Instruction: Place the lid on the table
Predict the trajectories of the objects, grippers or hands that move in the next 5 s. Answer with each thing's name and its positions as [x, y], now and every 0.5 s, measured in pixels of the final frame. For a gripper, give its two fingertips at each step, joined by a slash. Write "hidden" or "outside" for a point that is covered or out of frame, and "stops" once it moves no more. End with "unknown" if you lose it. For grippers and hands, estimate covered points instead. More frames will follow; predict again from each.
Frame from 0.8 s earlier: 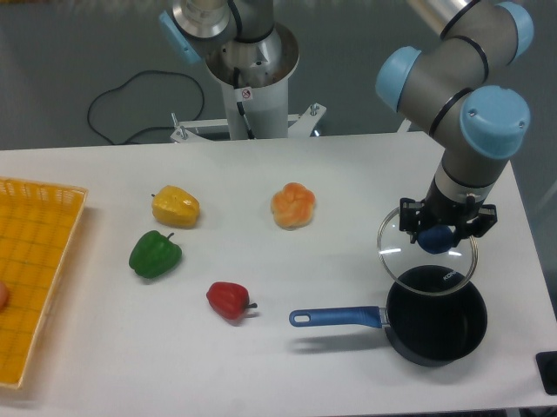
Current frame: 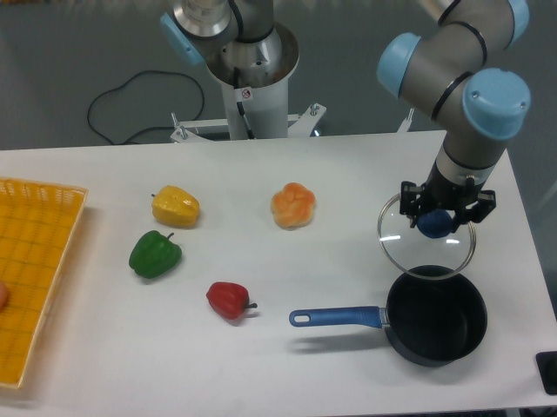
glass lid with blue knob: [426, 235] [428, 224] [432, 217] [441, 202] [443, 212] [442, 215] [441, 219] [439, 223] stops
gripper: [442, 229]/[419, 226] [443, 217]/[421, 213] [445, 210]/[424, 206] [456, 196]/[435, 190] [457, 208]/[437, 202] [455, 208]/[436, 202] [454, 214]/[435, 208] [452, 218]/[434, 212] stops

